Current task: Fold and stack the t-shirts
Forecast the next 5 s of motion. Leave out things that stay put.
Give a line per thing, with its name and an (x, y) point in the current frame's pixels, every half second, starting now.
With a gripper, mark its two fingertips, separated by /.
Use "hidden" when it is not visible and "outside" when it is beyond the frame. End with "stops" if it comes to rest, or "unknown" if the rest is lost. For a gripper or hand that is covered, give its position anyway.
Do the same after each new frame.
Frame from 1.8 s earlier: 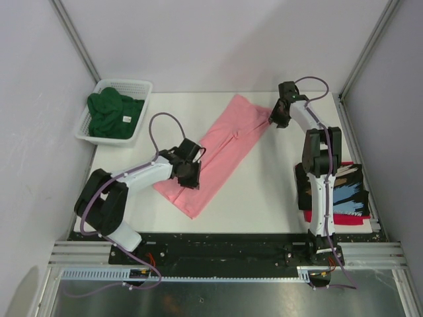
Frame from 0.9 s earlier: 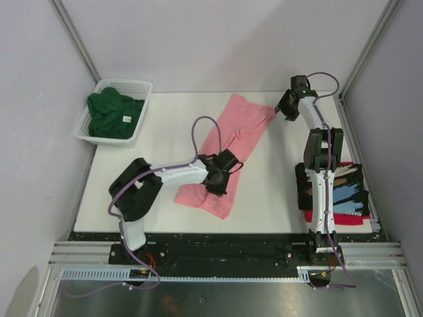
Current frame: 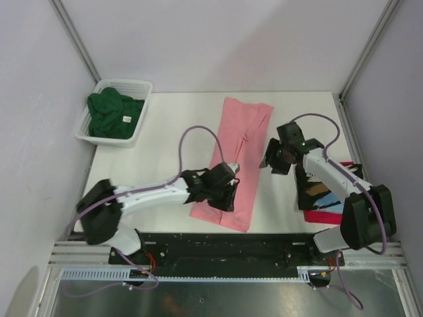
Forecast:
pink t-shirt: (236, 164) (236, 164) (236, 164) (236, 164) (236, 164) (236, 164) (236, 165) (235, 167) (235, 167) (235, 165) (237, 156)
robot's left gripper: (226, 207)/(232, 209) (206, 205)/(206, 205) (201, 212)/(201, 212) (199, 213)/(201, 213) (186, 209)/(192, 209) (190, 211)/(193, 211) (196, 216)/(196, 216) (196, 219)/(196, 219) (196, 219)/(196, 219) (194, 223)/(194, 223) (211, 184)/(211, 184)
robot's right gripper: (260, 166)/(271, 171) (235, 178)/(241, 179) (220, 181)/(224, 182) (221, 195)/(225, 196) (222, 197)/(226, 198) (235, 199)/(240, 200) (251, 229)/(258, 231) (250, 229)/(256, 233) (249, 230)/(254, 233) (248, 224)/(248, 224) (251, 185)/(251, 185)

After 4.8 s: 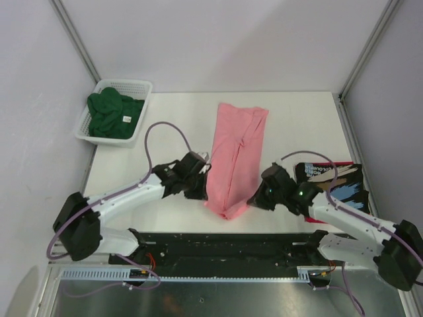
pink t-shirt: (237, 159) (237, 148) (238, 146) (238, 145) (238, 145) (238, 145) (238, 145) (238, 145) (238, 144) (238, 140) (239, 139)
robot's left gripper: (207, 198)/(207, 198) (218, 154)/(218, 154) (219, 146)/(219, 146) (216, 139)/(216, 139) (208, 137)/(218, 135) (206, 148)/(206, 148) (201, 162)/(202, 161) (202, 162)/(204, 162) (201, 166)/(203, 166) (200, 167)/(203, 166) (201, 157)/(205, 156)
robot's right gripper: (249, 203)/(249, 203) (254, 163)/(254, 163) (258, 153)/(258, 153) (260, 149)/(260, 149) (258, 139)/(265, 143) (241, 156)/(243, 156) (236, 137)/(240, 138) (230, 137)/(236, 137) (220, 149)/(226, 149) (221, 136)/(229, 137) (225, 127)/(236, 128)

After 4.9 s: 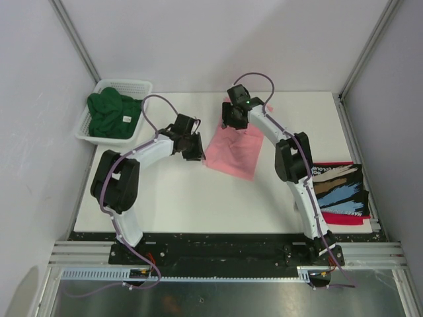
robot's left gripper: (201, 159)/(205, 158) (200, 155)/(203, 155) (200, 155)/(203, 155) (199, 155)/(203, 155) (199, 156)/(203, 155) (200, 158)/(203, 158) (200, 160)/(203, 160) (201, 157)/(206, 156) (200, 163)/(204, 163) (199, 165)/(203, 164) (206, 178)/(210, 178)
robot's right gripper: (224, 128)/(236, 129) (218, 128)/(229, 127) (222, 133)/(227, 131) (220, 130)/(225, 129) (219, 130)/(223, 130) (217, 129)/(217, 129) (213, 128)/(225, 125) (233, 135)/(245, 135) (244, 179)/(255, 181) (245, 176)/(251, 178) (262, 176)/(262, 176)

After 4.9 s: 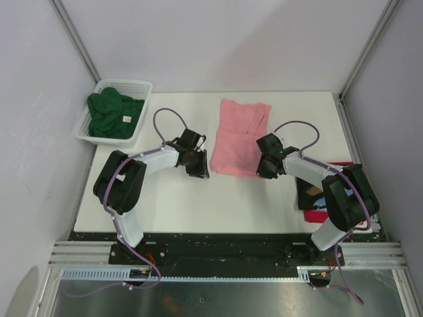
pink t-shirt: (241, 139) (243, 141) (243, 141) (244, 140) (242, 149) (239, 167) (238, 172) (238, 172) (237, 169) stops
robot's left gripper: (205, 177)/(209, 176) (216, 176)/(219, 176) (217, 173)/(220, 173) (218, 172)/(218, 172) (213, 169)/(213, 169) (203, 207)/(205, 208) (216, 180)/(216, 180) (218, 174)/(218, 174) (216, 170)/(216, 170) (213, 161)/(213, 161) (214, 182)/(214, 182)
robot's right gripper: (261, 176)/(261, 176) (265, 179)/(265, 179) (266, 179)/(266, 179) (267, 178)/(267, 178) (267, 182)/(267, 182) (266, 211)/(268, 211) (255, 183)/(262, 184) (245, 171)/(249, 172) (245, 165)/(252, 167) (253, 155)/(262, 157) (261, 182)/(269, 185)

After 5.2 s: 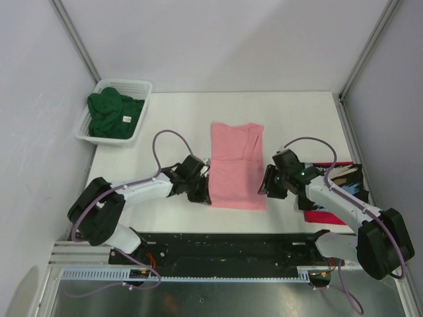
pink t-shirt: (237, 166) (237, 166) (237, 166) (237, 166) (237, 166) (236, 170) (235, 176) (234, 174) (233, 162) (232, 155) (224, 190)
robot's left gripper: (210, 202)/(210, 202) (210, 202)/(210, 202) (204, 204)/(205, 204) (201, 207)/(207, 206) (207, 206)/(212, 206) (211, 205)/(211, 205) (209, 207)/(209, 207) (202, 208)/(202, 208) (208, 145)/(208, 145) (215, 143)/(215, 143) (199, 173)/(199, 173)
robot's right gripper: (259, 192)/(267, 195) (262, 201)/(271, 204) (263, 209)/(268, 210) (265, 209)/(265, 209) (265, 209)/(265, 209) (265, 209)/(265, 209) (265, 214)/(265, 214) (267, 208)/(267, 208) (263, 148)/(263, 148) (255, 141)/(255, 141) (243, 164)/(243, 164)

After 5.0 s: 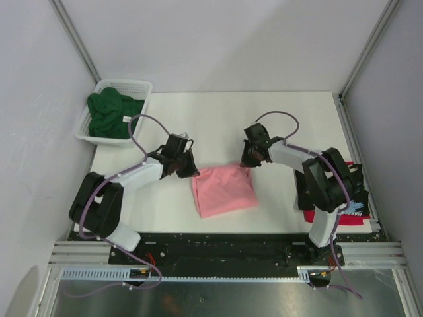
pink t-shirt: (224, 190) (228, 182) (233, 175) (233, 174) (233, 174) (231, 173) (229, 172) (229, 172) (229, 172) (222, 175) (200, 182)
robot's left gripper: (198, 173)/(198, 173) (200, 171)/(200, 171) (204, 159)/(209, 158) (211, 155)/(211, 155) (210, 156)/(210, 156) (205, 154)/(208, 153) (214, 183)/(214, 183) (202, 190)/(205, 190) (200, 190)/(207, 189) (189, 190)/(189, 190) (169, 198)/(169, 198)
robot's right gripper: (243, 165)/(243, 165) (250, 155)/(250, 155) (258, 151)/(260, 151) (254, 142)/(258, 144) (251, 176)/(254, 176) (251, 172)/(256, 173) (252, 157)/(255, 157) (253, 154)/(256, 155) (259, 142)/(264, 144) (285, 156)/(295, 160) (296, 175)/(315, 181)

